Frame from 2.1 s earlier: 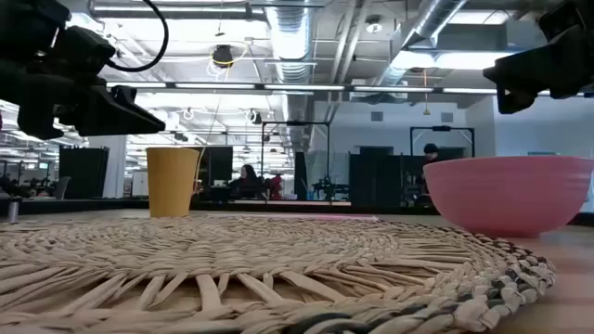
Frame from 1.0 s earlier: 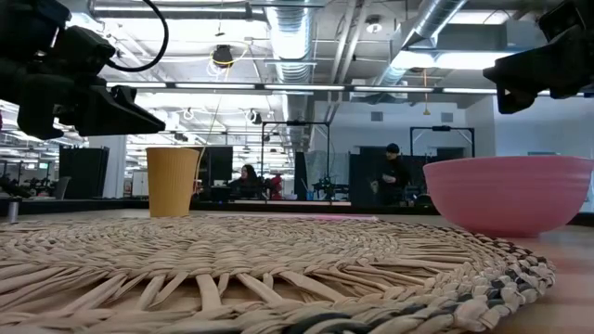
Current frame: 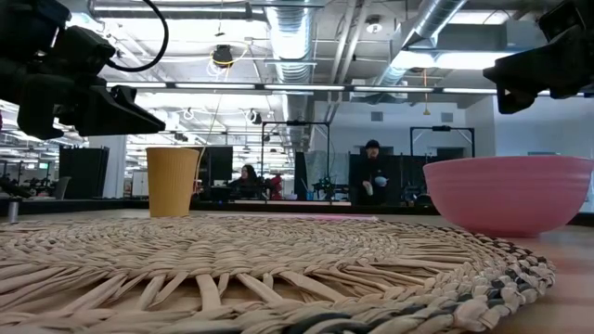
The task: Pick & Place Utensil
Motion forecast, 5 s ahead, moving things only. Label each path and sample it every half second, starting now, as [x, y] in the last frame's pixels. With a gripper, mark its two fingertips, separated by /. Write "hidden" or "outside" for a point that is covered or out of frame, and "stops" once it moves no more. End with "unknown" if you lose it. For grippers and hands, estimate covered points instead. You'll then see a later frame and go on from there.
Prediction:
pink bowl: [510, 194] [510, 194] [510, 194] [510, 194] [510, 194] [510, 194] [510, 194] [510, 194] [510, 194] [466, 162] [394, 110]
robot's left gripper: [169, 126]/[163, 129] [169, 126]/[163, 129] [169, 126]/[163, 129] [173, 110]/[167, 110] [178, 63]/[173, 60] [184, 33]/[179, 26] [203, 7]/outside [205, 13]/[202, 5] [211, 28]/[208, 21] [212, 27]/[208, 20] [212, 24]/[209, 16]
robot's right gripper: [493, 68]/[484, 73] [493, 68]/[484, 73] [493, 68]/[484, 73] [493, 68]/[484, 73] [493, 67]/[484, 73] [496, 18]/[486, 27] [490, 18]/[476, 32] [481, 47]/[452, 72] [477, 144]/[456, 158] [477, 184]/[474, 185] [395, 69]/[394, 69]

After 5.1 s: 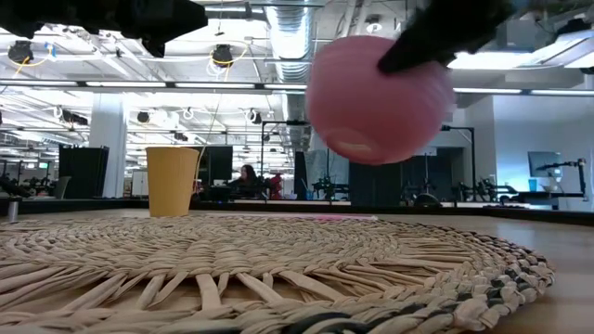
pink bowl: [380, 99] [285, 94] [223, 135] [206, 144] [198, 153] stops
robot's left gripper: [212, 23]/[209, 16] [213, 20]/[210, 12] [213, 34]/[210, 26] [213, 37]/[210, 27] [212, 35]/[209, 24] [212, 35]/[209, 24] [213, 31]/[209, 20] [213, 29]/[210, 16] [217, 8]/outside [221, 2]/outside [222, 3]/outside
robot's right gripper: [377, 71]/[377, 71] [278, 69]/[278, 69] [234, 108]/[234, 108] [249, 92]/[238, 105] outside outside outside [573, 21]/[559, 46] outside outside outside

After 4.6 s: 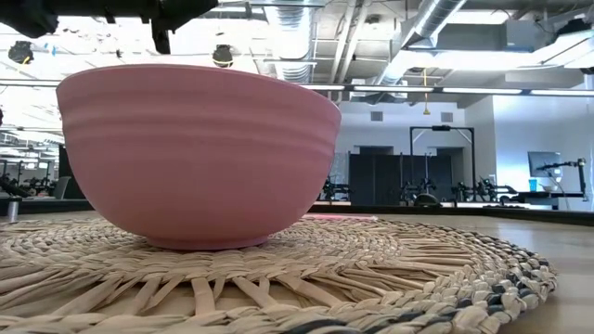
pink bowl: [198, 153] [198, 153] [198, 153] [198, 153] [198, 153] [198, 153] [198, 153] [198, 153] [189, 141] [184, 138] [185, 144]
orange-handled wooden fork: hidden hidden hidden [585, 138] [510, 81] [427, 52] [343, 24] [325, 40] [326, 58] [322, 65] [315, 71]
robot's left gripper: [222, 3]/outside [222, 3]/outside [222, 3]/outside [223, 4]/outside [228, 14]/[229, 3] [235, 26]/[227, 10] [201, 33]/[195, 25] [176, 78]/[176, 77] [164, 144]/[163, 143] [165, 141]/[165, 141] [167, 139]/[166, 138]
robot's right gripper: outside outside outside outside [539, 80]/[539, 81] outside outside [363, 13]/[365, 18] [330, 48]/[333, 52] [312, 68]/[316, 74] [305, 61]/[320, 81]

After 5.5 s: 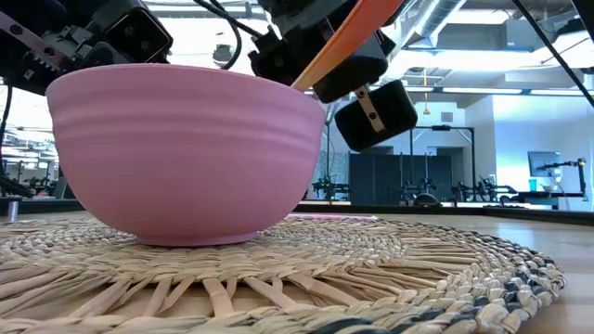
robot's left gripper: [170, 131]/[169, 131] [192, 80]/[192, 79] [224, 29]/[224, 28] [232, 39]/[231, 39] [242, 43]/[242, 43] [263, 24]/[263, 24] [231, 27]/[231, 27] [200, 11]/[200, 11] [146, 29]/[146, 29] [42, 137]/[42, 137] outside
robot's right gripper: [295, 35]/[308, 57] outside [378, 35]/[375, 47] [386, 31]/[382, 40] [390, 54]/[385, 61] [372, 33]/[367, 39] stops

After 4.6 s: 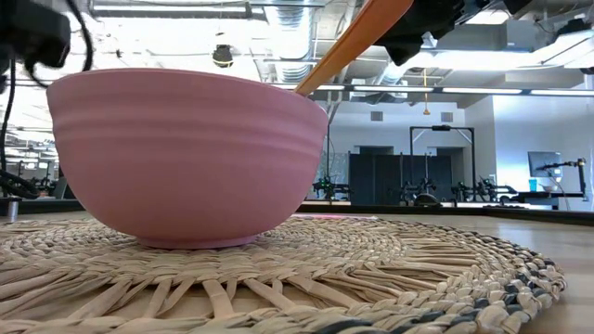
green-handled wooden spoon: hidden hidden hidden hidden hidden hidden hidden hidden [100, 20] [129, 31] [159, 42]
robot's left gripper: [3, 150]/[3, 150] outside outside outside outside outside outside outside outside outside [147, 27]/[150, 25]

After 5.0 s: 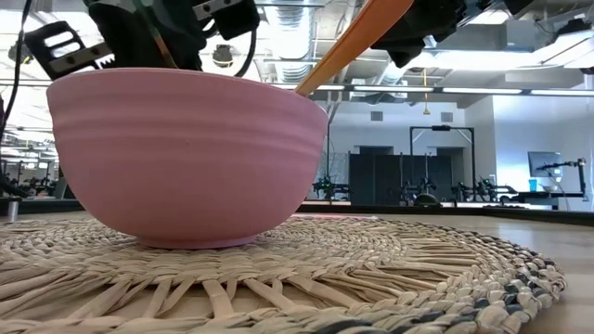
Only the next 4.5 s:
pink bowl: [187, 155] [187, 144] [186, 136] [182, 144] [178, 152] stops
orange-handled wooden fork: [311, 82] [306, 74] [301, 70] [295, 73] [283, 75] [277, 76] stops
green-handled wooden spoon: [159, 42] [137, 53] [115, 61] [86, 80] [66, 92] [61, 96] stops
robot's left gripper: [147, 27]/[150, 25] [91, 64]/[95, 62] [131, 92]/[144, 86] [136, 87]/[153, 78] [164, 56]/[180, 45] [195, 5]/outside outside outside [271, 35]/[267, 24] [252, 110]/[251, 103]

